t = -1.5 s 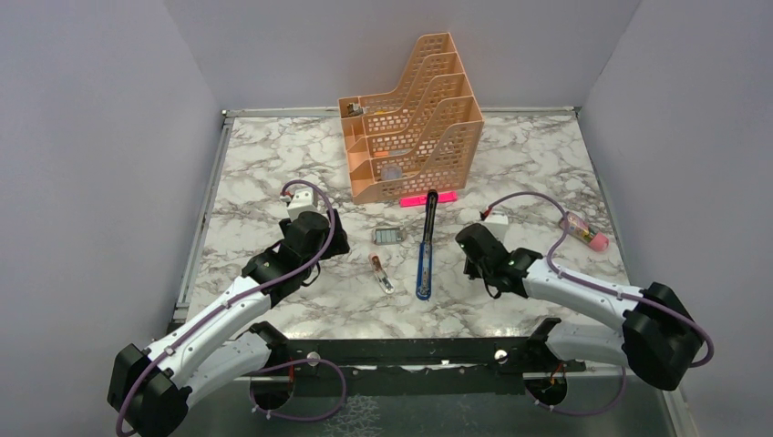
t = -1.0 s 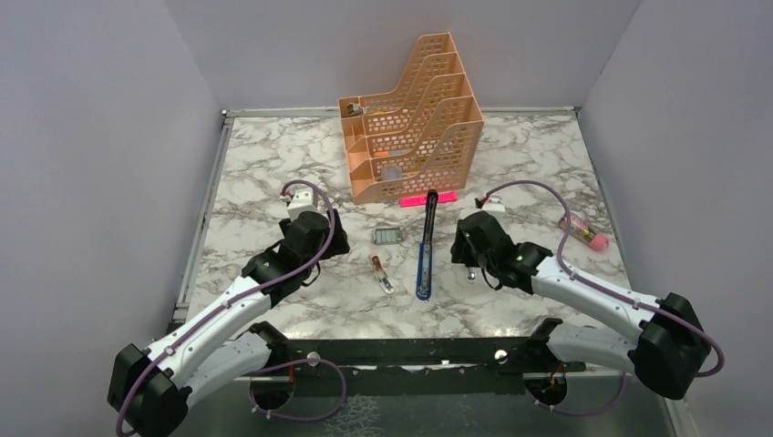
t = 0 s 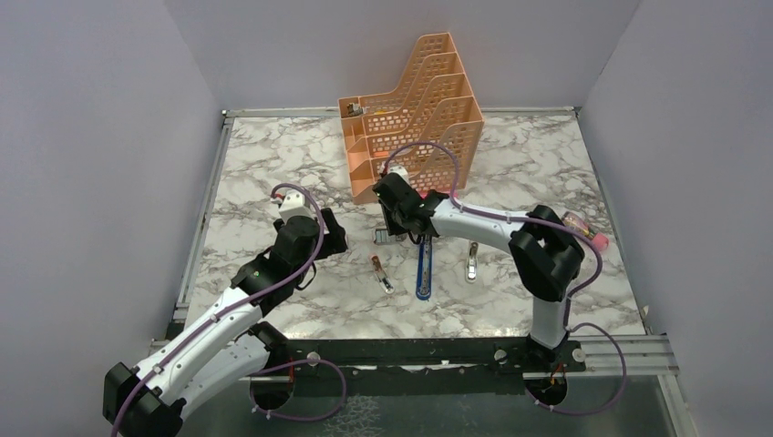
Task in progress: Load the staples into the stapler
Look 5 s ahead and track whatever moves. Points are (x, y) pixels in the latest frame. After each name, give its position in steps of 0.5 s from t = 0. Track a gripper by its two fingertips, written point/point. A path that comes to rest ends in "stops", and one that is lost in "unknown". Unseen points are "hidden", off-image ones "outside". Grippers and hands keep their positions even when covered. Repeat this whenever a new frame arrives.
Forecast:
robot's right gripper: (391, 226)/(398, 224) (396, 223)/(404, 221) (399, 237)/(406, 234) (397, 235)/(400, 234) (387, 249)/(392, 245) (386, 250)/(393, 245) (387, 252)/(393, 248) (388, 251)/(392, 248) (394, 252)/(398, 249) (402, 279)/(406, 275) (396, 280)/(404, 274)

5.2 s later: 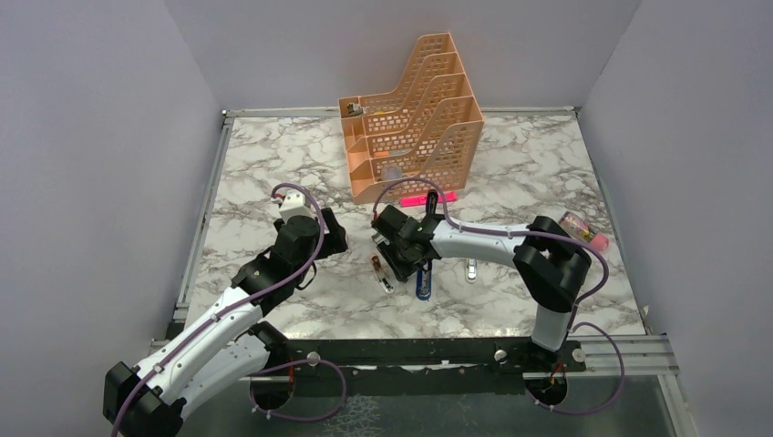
robot's right gripper: (398, 278)/(407, 272) (398, 278)/(409, 274) (405, 279)/(416, 276) (401, 278)/(411, 276) (402, 278)/(409, 277) (403, 278)/(407, 277) (397, 271)/(401, 270) (383, 278)/(387, 276) stops

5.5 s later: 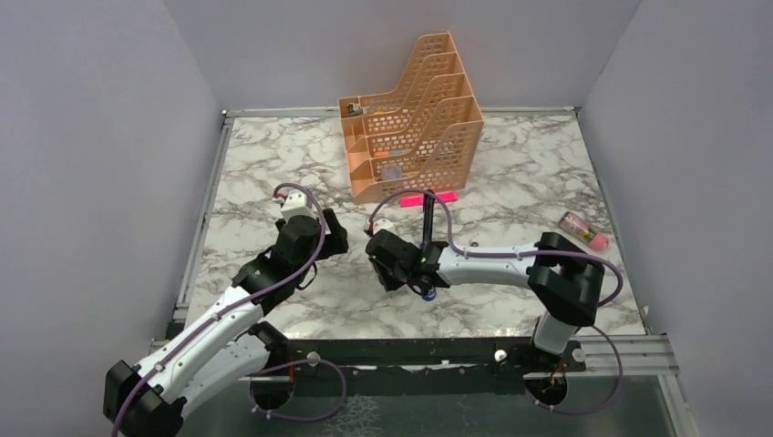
robot's left gripper: (315, 235)/(344, 230) (315, 235)/(344, 230) (320, 252)/(346, 246) (331, 275)/(349, 269) (360, 284)/(371, 281) (369, 285)/(376, 283) (375, 281)/(378, 280) stops
robot's right gripper: (382, 280)/(387, 277) (382, 281)/(390, 277) (365, 266)/(381, 258) (363, 262)/(381, 254) (370, 256)/(377, 252) (371, 253)/(379, 250) (370, 252)/(378, 249) (371, 255)/(378, 253) (374, 261)/(381, 259) (377, 270)/(384, 267) (381, 281)/(389, 279)

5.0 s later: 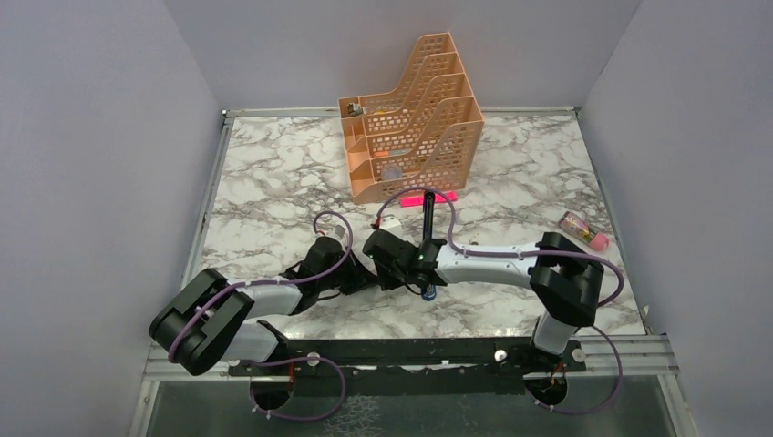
robot's left gripper: (379, 279)/(379, 279) (368, 278)/(369, 277) (359, 280)/(361, 279) (358, 280)/(360, 279) (358, 280)/(360, 279) (358, 279)/(360, 278) (358, 279)/(360, 278) (359, 274)/(362, 272) (361, 261)/(374, 259) (376, 259)/(394, 258) (397, 269)/(409, 268)
robot's right gripper: (381, 281)/(389, 279) (383, 286)/(396, 282) (385, 282)/(397, 278) (384, 276)/(393, 273) (382, 279)/(388, 277) (382, 281)/(387, 279) (385, 283)/(389, 282) (385, 268)/(398, 266) (414, 209)/(439, 209) (421, 192)/(446, 191) (422, 194)/(435, 193)

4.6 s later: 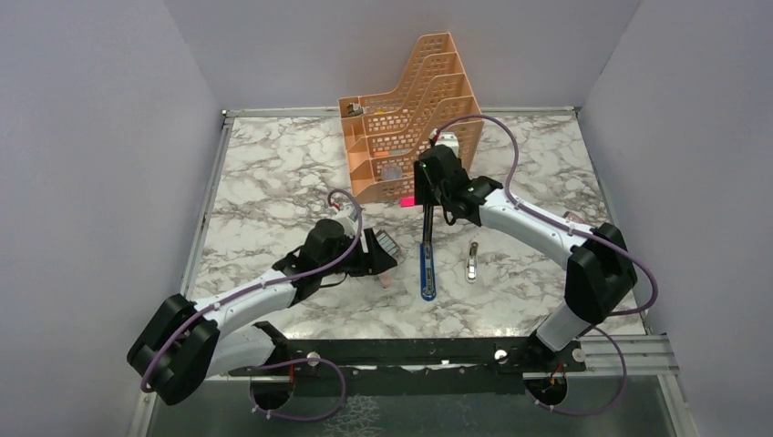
blue stapler: (428, 245) (426, 246) (425, 246) (426, 249) (429, 256) stops
robot's left gripper: (381, 263)/(396, 262) (400, 271)/(410, 270) (415, 281)/(421, 281) (423, 282)/(426, 282) (427, 281)/(428, 280) (428, 275)/(428, 275) (428, 274)/(429, 274) (426, 273)/(427, 273) (407, 271)/(411, 271) (438, 250)/(448, 251) (456, 265)/(463, 265)
robot's right gripper: (420, 191)/(441, 190) (423, 194)/(432, 193) (426, 199)/(435, 197) (425, 203)/(434, 202) (434, 218)/(443, 217) (440, 257)/(449, 256) (436, 278)/(444, 277) (431, 279)/(440, 278) (433, 244)/(456, 245) (461, 227)/(487, 230) (467, 238)/(480, 239)

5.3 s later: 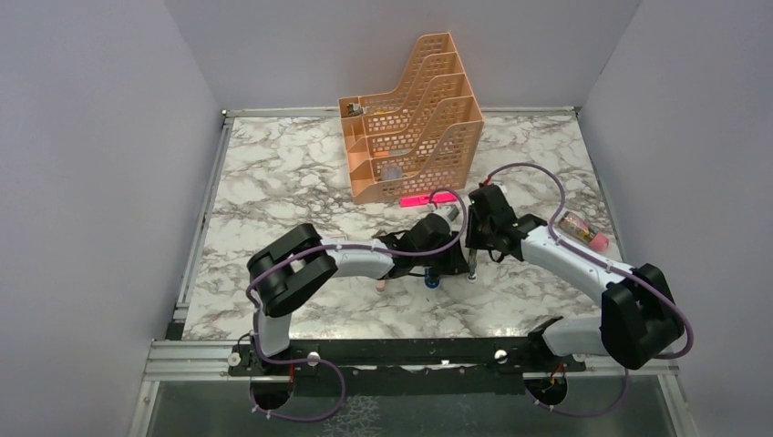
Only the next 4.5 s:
robot's left gripper: (463, 268)/(468, 269) (463, 272)/(465, 272) (464, 272)/(464, 272) (465, 271)/(465, 271) (465, 271)/(465, 271) (466, 269)/(466, 269) (459, 271)/(459, 271) (458, 261)/(459, 261) (411, 230)/(430, 233) (296, 208)/(336, 206)
robot's right gripper: (468, 240)/(477, 240) (469, 238)/(477, 239) (469, 240)/(477, 240) (470, 246)/(477, 247) (469, 262)/(476, 263) (467, 271)/(481, 274) (474, 269)/(479, 270) (475, 266)/(482, 268) (484, 217)/(511, 225) (525, 183)/(563, 191)

